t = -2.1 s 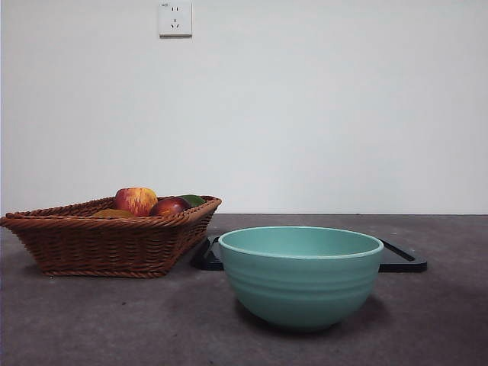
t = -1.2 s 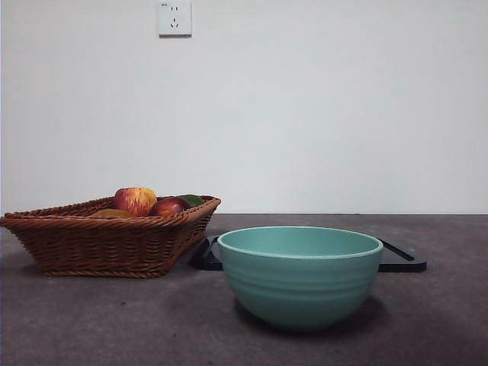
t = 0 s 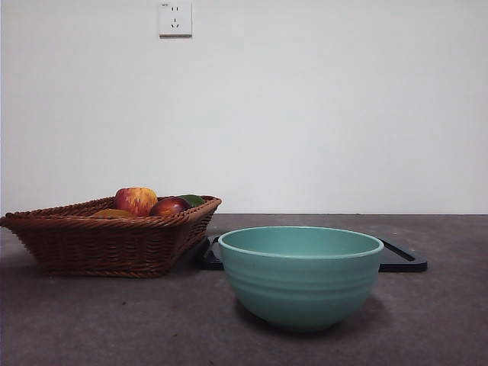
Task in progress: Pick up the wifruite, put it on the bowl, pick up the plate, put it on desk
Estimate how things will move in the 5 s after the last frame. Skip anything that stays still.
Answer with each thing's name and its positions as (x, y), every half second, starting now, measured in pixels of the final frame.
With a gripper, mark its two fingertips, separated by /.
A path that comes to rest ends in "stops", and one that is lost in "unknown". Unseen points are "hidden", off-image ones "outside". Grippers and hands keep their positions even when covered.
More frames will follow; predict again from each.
brown kiwi fruit: (111, 228) (111, 228) (111, 228) (111, 228) (111, 228) (111, 228) (189, 83) (284, 189) (294, 274) (297, 278) (297, 278)
left gripper: outside outside (22, 56)/(80, 16) (67, 155)/(124, 140) (87, 207)/(136, 203) (96, 218)/(131, 217) (163, 68)/(217, 66) (260, 173)/(318, 172) (272, 242)/(332, 241) (248, 144)/(309, 132) (146, 14)/(187, 0)

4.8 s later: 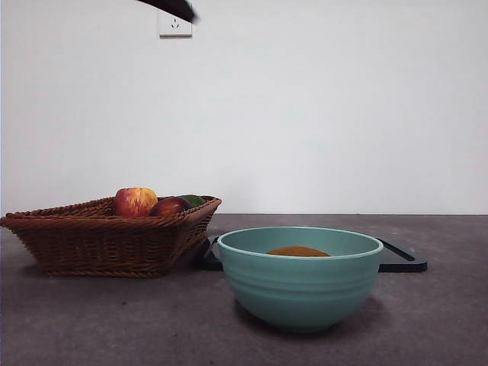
brown kiwi fruit: (297, 278) (297, 278) (297, 278) (297, 278) (297, 278) (296, 275) (294, 269) hidden (289, 227) hidden hidden
teal bowl: (300, 277) (300, 277) (300, 277) (300, 277) (300, 277) (300, 275) (295, 257) (280, 183) (288, 228) stops
left gripper: (195, 20)/(236, 0) (61, 4)/(102, 0) outside outside outside outside outside outside outside outside outside
right gripper: outside outside outside (442, 30)/(486, 53) (362, 184)/(411, 207) (345, 242)/(371, 248) (345, 234)/(355, 234) (321, 165)/(329, 165) (323, 207)/(331, 207) (322, 175)/(342, 179) (361, 80)/(386, 83)

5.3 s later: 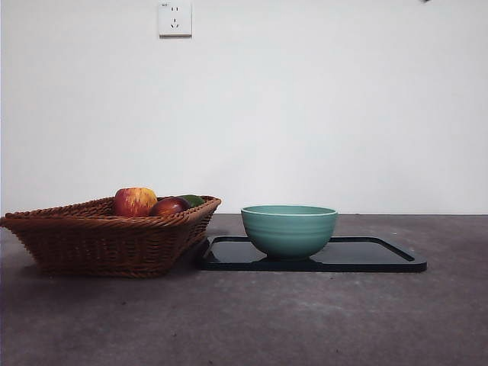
left gripper: outside outside outside (65, 27)/(104, 0) (202, 75)/(243, 36) (254, 156)/(293, 144) (270, 215)/(304, 213) (276, 180)/(309, 179) (283, 137)/(317, 138) outside outside

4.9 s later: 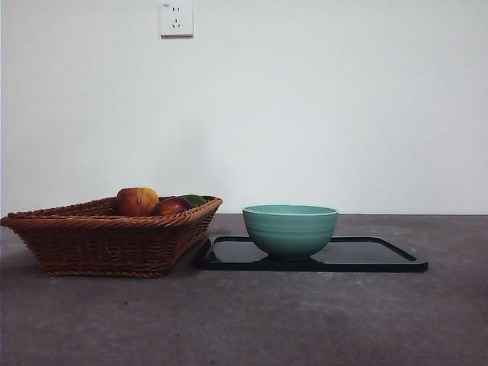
brown kiwi fruit: hidden (95, 116) (102, 197) (113, 229) stops
teal bowl: (289, 230) (289, 230) (289, 230) (289, 230) (289, 230) (289, 230) (289, 230) (289, 230) (289, 230) (289, 230) (292, 171)
left gripper: outside (70, 107)/(120, 110) (79, 187)/(127, 189) (90, 217)/(139, 216) (80, 78)/(124, 49) (40, 50)/(80, 0) stops
right gripper: outside outside outside outside outside outside outside (351, 57)/(391, 78) (317, 166)/(350, 175) (317, 219)/(335, 226) (330, 160)/(337, 162)

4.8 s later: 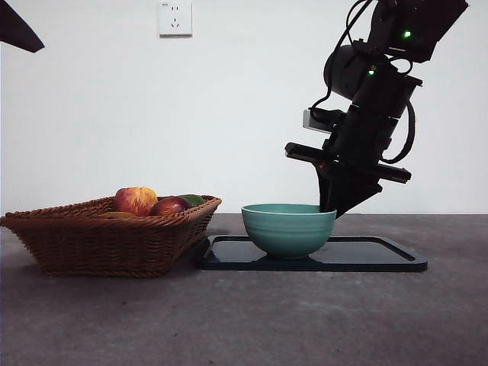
teal bowl: (289, 230) (295, 98) (321, 117) (297, 216) (286, 267) (287, 281) stops
left gripper: (42, 49)/(82, 0) (42, 49)/(82, 0) (41, 49)/(82, 0) (41, 50)/(82, 0) (41, 50)/(82, 0) (41, 50)/(82, 0) (41, 50)/(82, 0) (41, 50)/(82, 0) (48, 29)/(61, 10) (50, 23)/(56, 13) outside
right gripper: (324, 219)/(330, 220) (338, 87)/(346, 89) (365, 97)/(377, 101) (340, 197)/(352, 200) (329, 246)/(341, 247) (318, 239)/(349, 243) (347, 108)/(384, 126) (388, 2)/(422, 42) (403, 7)/(415, 25) (401, 6)/(408, 16) (400, 5)/(406, 15)

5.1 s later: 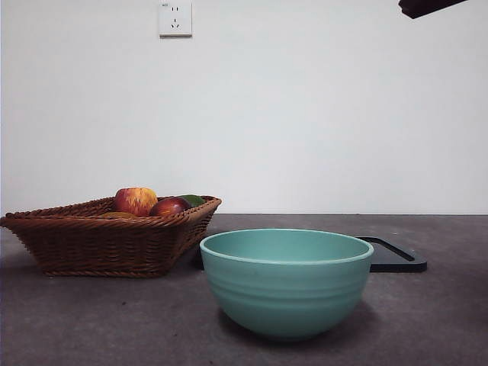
right gripper: (400, 5)/(406, 15) (400, 5)/(406, 15) (400, 5)/(406, 15) (400, 5)/(406, 15) (400, 5)/(406, 15) (401, 4)/(408, 14) (413, 0)/(420, 5) outside outside outside outside

